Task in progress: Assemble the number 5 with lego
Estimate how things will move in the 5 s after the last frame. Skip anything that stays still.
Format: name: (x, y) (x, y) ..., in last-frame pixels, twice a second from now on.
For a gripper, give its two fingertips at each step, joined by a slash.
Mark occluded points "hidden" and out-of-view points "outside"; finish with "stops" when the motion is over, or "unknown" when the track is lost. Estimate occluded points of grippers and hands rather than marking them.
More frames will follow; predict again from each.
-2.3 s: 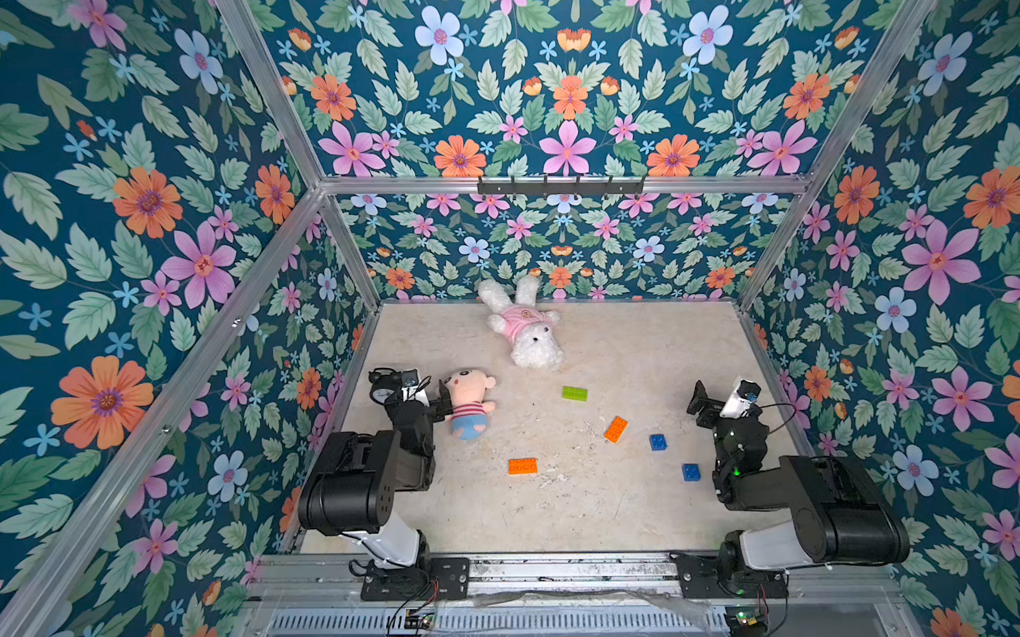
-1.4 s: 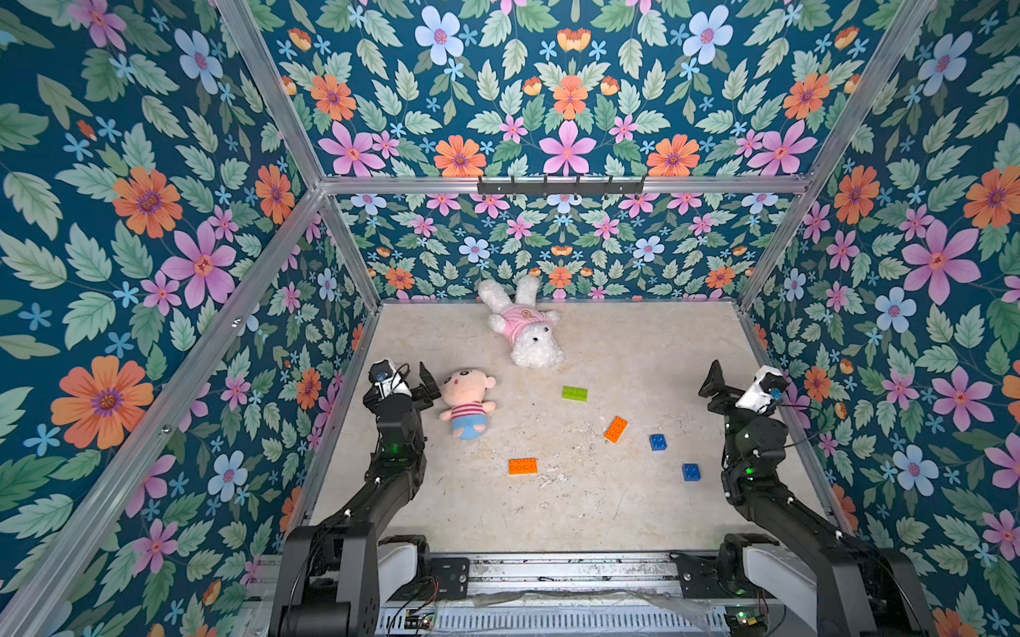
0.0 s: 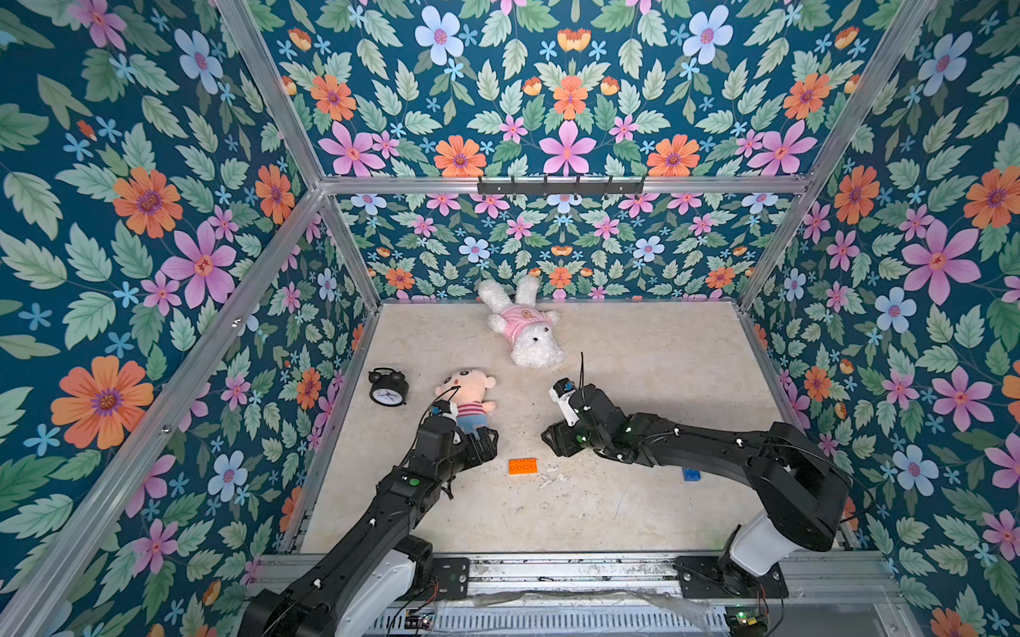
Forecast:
long orange lego brick: (523, 467) (526, 466) (530, 465) (535, 465) (541, 466) (547, 466) stops
left gripper: (497, 433)/(494, 451) (512, 443)/(509, 460) (527, 452)/(524, 468) (535, 454)/(531, 470) (540, 450)/(535, 468) (545, 447)/(539, 466) (548, 445)/(541, 465) (550, 444)/(542, 465) (551, 443)/(543, 465) (537, 442)/(532, 465) (527, 442)/(525, 466)
right gripper: (542, 436)/(558, 454) (578, 427)/(587, 445) (614, 417)/(615, 436) (626, 416)/(629, 434) (626, 418)/(635, 436) (626, 421)/(641, 437) (630, 427)/(648, 441) (636, 435)/(655, 447) (642, 443)/(661, 452) (592, 453)/(609, 463) (563, 459)/(581, 467)

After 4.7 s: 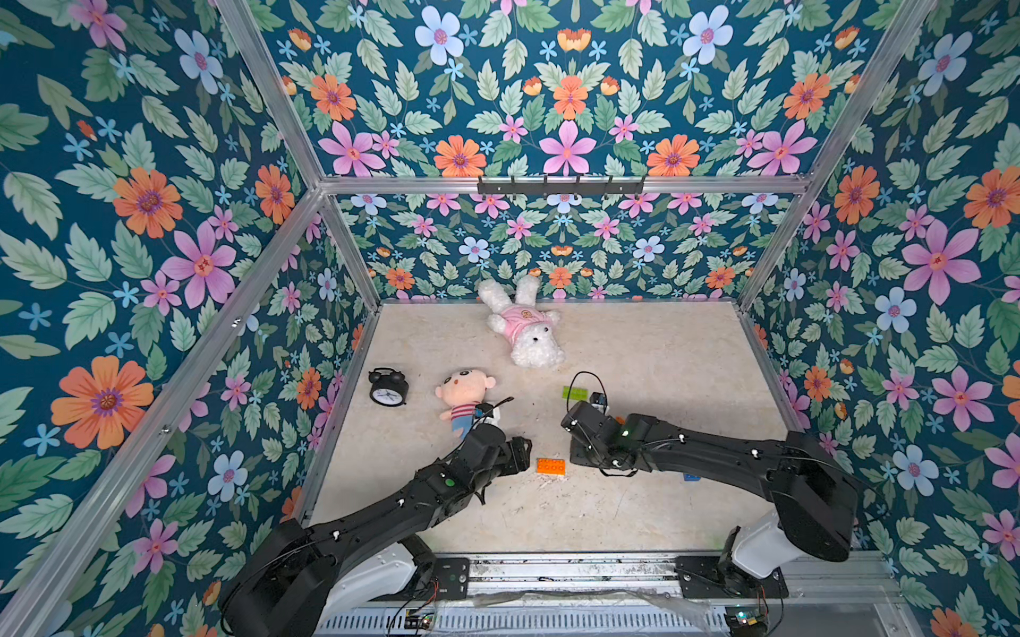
left gripper: (531, 441)/(528, 465) (525, 442)/(523, 467) (519, 443)/(519, 469) (515, 444)/(516, 471) (513, 444)/(515, 473) stops
right gripper: (572, 457)/(588, 467) (558, 460)/(576, 468) (543, 463)/(563, 470) (540, 465)/(561, 471) (539, 465)/(561, 471) (537, 463)/(559, 470) (536, 462)/(558, 468) (541, 455)/(562, 460) (547, 456)/(566, 459) (545, 458)/(565, 462) (538, 461)/(560, 466)

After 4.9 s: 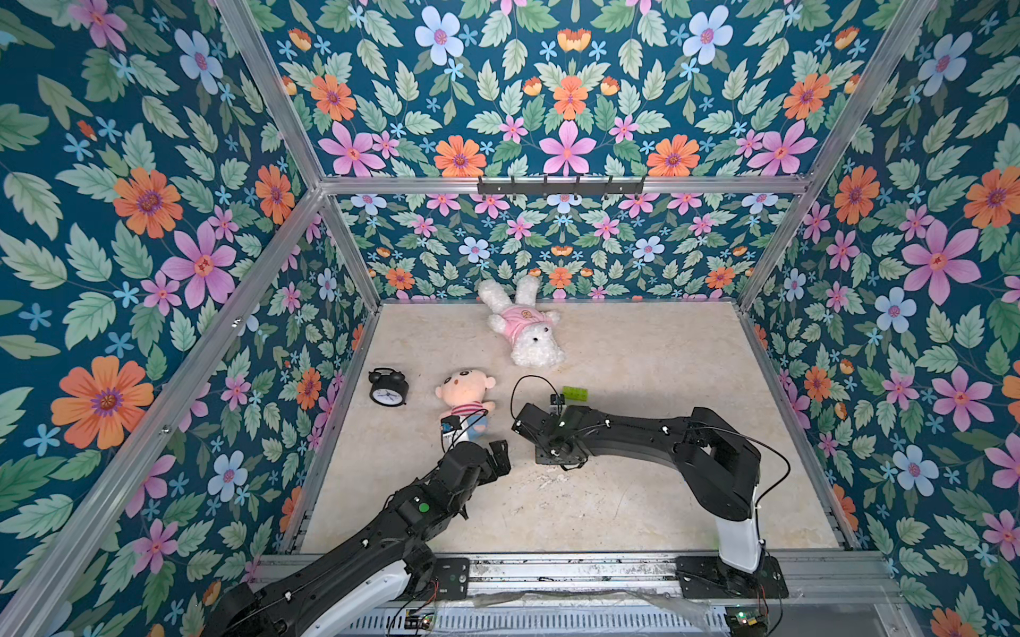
left gripper: (505, 441)/(510, 470) (509, 441)/(511, 470) (516, 441)/(516, 469) (522, 445)/(520, 471) (524, 448)/(521, 473) (523, 447)/(520, 473) (521, 447)/(518, 474) (520, 447)/(516, 474) (524, 441)/(522, 468) (544, 432)/(538, 458) (553, 428)/(546, 454)
right gripper: (537, 460)/(559, 465) (542, 465)/(564, 470) (548, 468)/(569, 472) (548, 466)/(568, 472) (546, 465)/(567, 471) (544, 465)/(565, 471) (542, 465)/(563, 471) (538, 465)/(562, 470) (542, 454)/(571, 459) (582, 429)/(611, 441) (600, 423)/(628, 435)

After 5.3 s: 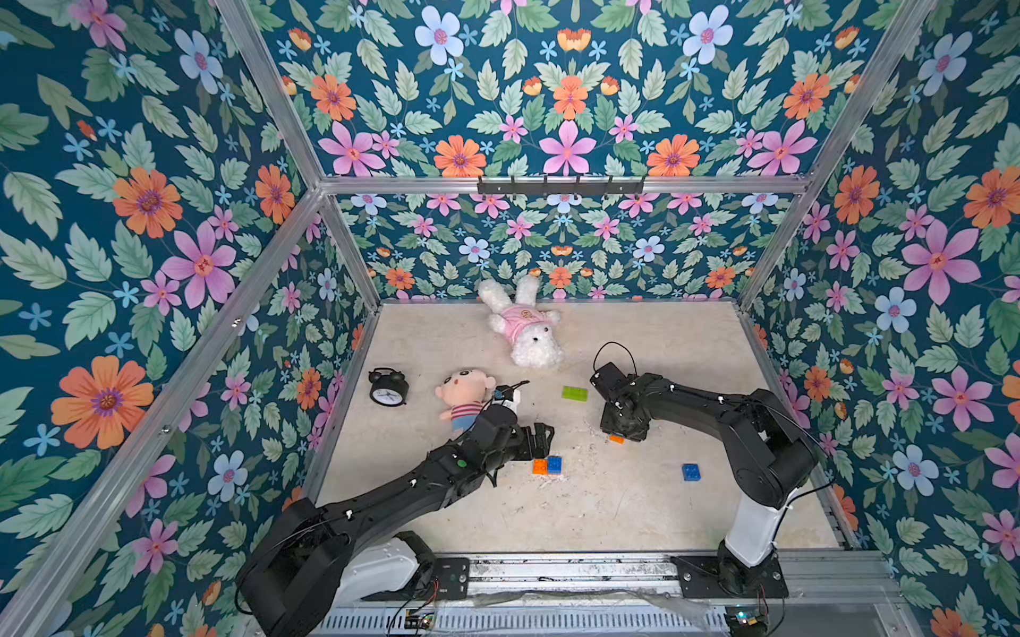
long orange lego brick: (618, 430) (620, 430) (620, 430) (621, 431) (593, 432) (556, 438) (547, 442) stops
left gripper: (555, 428)/(547, 454) (553, 428)/(545, 454) (550, 430)/(543, 456) (547, 432)/(541, 457) (524, 428)/(521, 453) (509, 428)/(504, 451) (528, 430)/(518, 448) stops
right gripper: (602, 428)/(630, 438) (602, 428)/(631, 438) (603, 428)/(631, 436) (605, 430)/(632, 437) (583, 433)/(605, 447) (552, 441)/(575, 460) (546, 445)/(575, 465) stops

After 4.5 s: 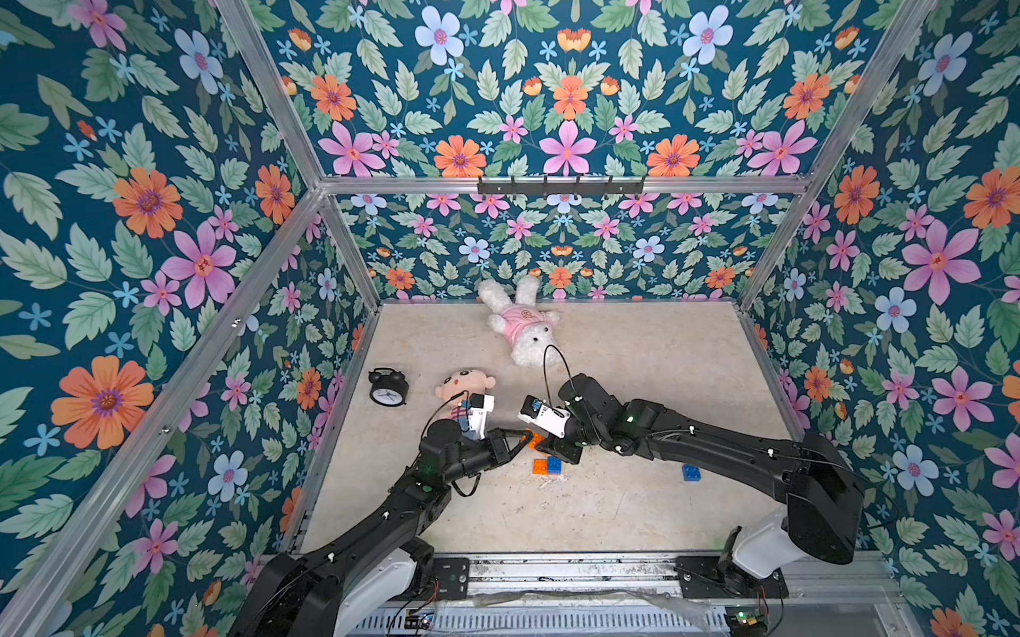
left gripper: (532, 432)/(524, 443) (531, 432)/(523, 443) (531, 432)/(523, 443) (531, 432)/(524, 443) (518, 432)/(510, 451) (505, 432)/(500, 455) (497, 432)/(495, 455) (495, 432)/(493, 456) (493, 433)/(492, 457) (487, 434)/(488, 459) (485, 435)/(487, 459)
right gripper: (542, 446)/(574, 463) (545, 449)/(576, 466) (542, 448)/(573, 465) (541, 447)/(572, 466) (551, 452)/(564, 469) (554, 452)/(559, 468) (552, 451)/(557, 467) (549, 452)/(554, 468) stops

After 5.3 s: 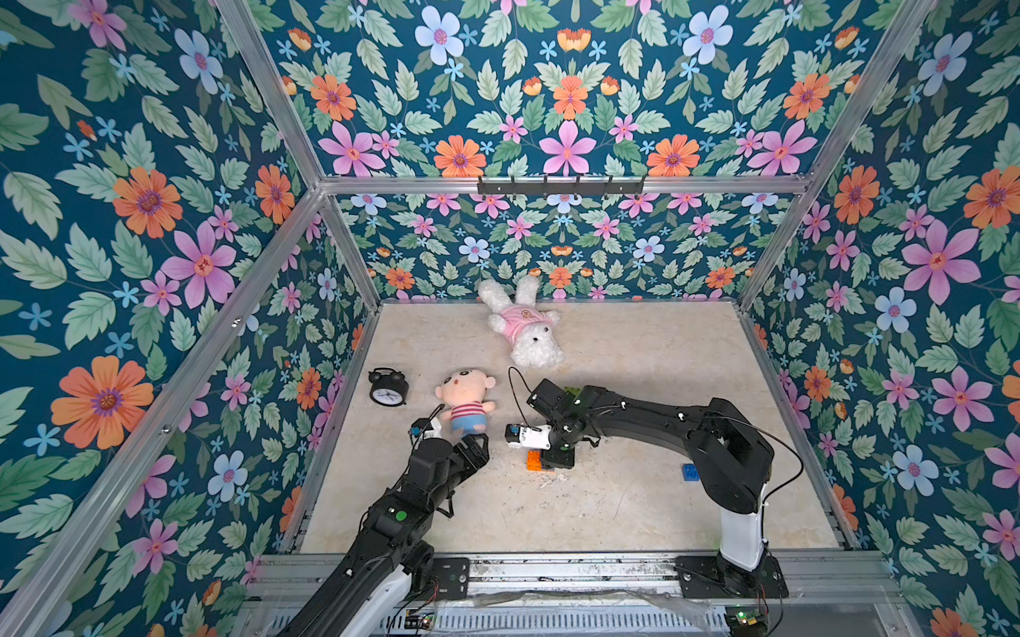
left gripper: (486, 435)/(488, 459) (505, 431)/(501, 455) (524, 427)/(515, 452) (580, 430)/(569, 455) (609, 435)/(596, 462) (603, 433)/(592, 462) (598, 431)/(587, 460) (590, 428)/(581, 458) (574, 425)/(569, 457) (553, 429)/(548, 457) (533, 433)/(526, 457)
right gripper: (542, 451)/(547, 467) (573, 419)/(581, 438) (604, 387)/(615, 409) (685, 430)/(701, 449) (677, 457)/(700, 479) (670, 460)/(691, 479) (662, 462)/(682, 477) (652, 461)/(672, 475) (628, 459)/(647, 468) (606, 451)/(626, 460) (584, 443)/(605, 451)

